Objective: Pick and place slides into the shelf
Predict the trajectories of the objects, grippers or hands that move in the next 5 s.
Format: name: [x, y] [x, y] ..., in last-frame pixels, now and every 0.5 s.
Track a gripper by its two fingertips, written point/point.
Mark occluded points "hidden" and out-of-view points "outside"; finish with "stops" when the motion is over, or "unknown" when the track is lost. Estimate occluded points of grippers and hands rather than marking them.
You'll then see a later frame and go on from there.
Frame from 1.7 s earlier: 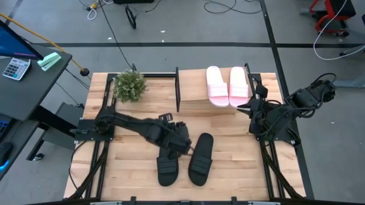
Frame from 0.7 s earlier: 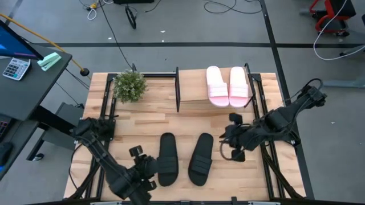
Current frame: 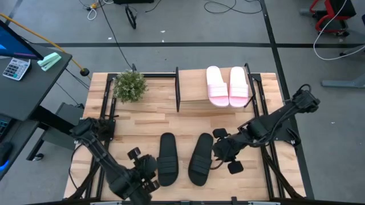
robot's left gripper: [153, 160]/[156, 165] [160, 162]/[164, 167] [155, 169]/[159, 174] [152, 168]/[155, 173] stops
robot's right gripper: [216, 160]/[214, 156] [211, 154]/[210, 151] [220, 159]/[218, 156] [218, 163]/[217, 159] [216, 159]/[215, 155] [212, 152]/[212, 148] [212, 152]/[212, 149] [215, 156]/[214, 153] [216, 165]/[215, 162] [217, 162]/[217, 159] [217, 145]/[219, 142]

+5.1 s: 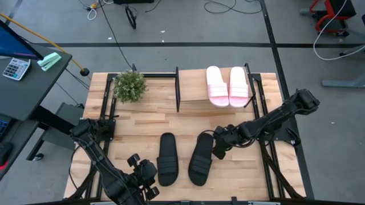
robot's left gripper: [154, 168]/[156, 173] [154, 169]/[156, 173] [154, 169]/[156, 173] [154, 169]/[156, 173] [154, 169]/[157, 174] [154, 170]/[157, 174] [155, 171]/[157, 176] [154, 173]/[156, 177] [152, 174]/[155, 179] stops
robot's right gripper: [216, 146]/[218, 142] [212, 140]/[218, 136] [208, 140]/[213, 136] [204, 146]/[204, 137] [205, 145]/[202, 137] [200, 144]/[196, 137] [198, 143]/[193, 137] [201, 145]/[196, 140] [206, 148]/[202, 144] [204, 147]/[203, 146] [210, 144]/[209, 143]

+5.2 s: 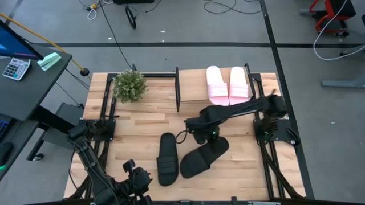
black slide sandal: [204, 158] [200, 126] [197, 94] [193, 62] [194, 69] [195, 72] [196, 74] stops
robot's right gripper: [212, 143]/[212, 142] [202, 123]/[202, 122] [207, 80]/[207, 80] [203, 74]/[204, 74] [203, 79]/[204, 79] [205, 81]/[206, 81] [206, 82]/[207, 82] [207, 81]/[209, 81] [205, 83]/[209, 83] [204, 82]/[209, 81] [196, 77]/[200, 75]

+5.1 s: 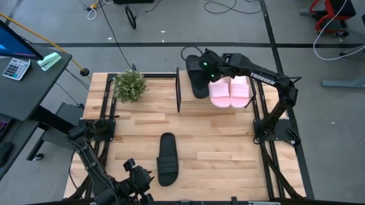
robot's left gripper: [152, 172]/[154, 177] [152, 172]/[154, 177] [155, 168]/[158, 172] [161, 157]/[164, 161] [165, 151]/[168, 154] [168, 143]/[171, 147] [170, 139]/[173, 142] [173, 121]/[175, 124] [175, 107]/[176, 111] [179, 107]/[180, 111] [179, 107]/[180, 111]
robot's right gripper: [201, 80]/[205, 78] [217, 83]/[221, 80] [211, 84]/[215, 81] [199, 87]/[202, 84] [190, 78]/[192, 73] [189, 73]/[191, 69] [193, 78]/[195, 73] [216, 79]/[219, 75] [228, 81]/[232, 78] [228, 86]/[232, 83] [235, 90]/[239, 87]

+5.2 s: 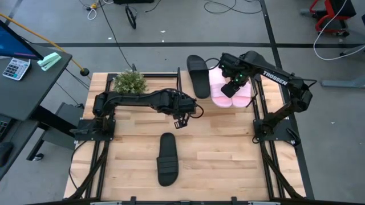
robot's left gripper: [180, 107]/[181, 111] [180, 108]/[181, 112] [178, 109]/[180, 113] [159, 135]/[160, 138] [155, 142]/[157, 145] [154, 149]/[156, 152] [151, 155]/[154, 158] [153, 155]/[155, 158] [153, 155]/[155, 159] [148, 158]/[150, 161] [138, 171]/[141, 173]
robot's right gripper: [235, 89]/[238, 86] [236, 89]/[239, 85] [234, 94]/[237, 91] [227, 105]/[228, 101] [213, 120]/[214, 116] [199, 126]/[199, 122] [196, 131]/[196, 128] [192, 133]/[192, 129] [182, 146]/[181, 142] [175, 156]/[173, 151] [169, 163]/[166, 156]

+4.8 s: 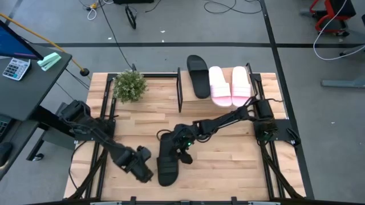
black slide sandal: [168, 159] [168, 159] [180, 151] [190, 141] [196, 125] [198, 110] [195, 99] [193, 86] [196, 67] [199, 54] [202, 49]
robot's right gripper: [171, 161]/[168, 155] [169, 160]/[169, 159] [174, 154]/[174, 154] [196, 145]/[196, 145] [198, 128]/[198, 128] [199, 108]/[199, 108] [197, 93]/[197, 93] [195, 87]/[195, 87] [193, 77]/[193, 76] [202, 55]/[202, 55] [203, 51]/[203, 51]

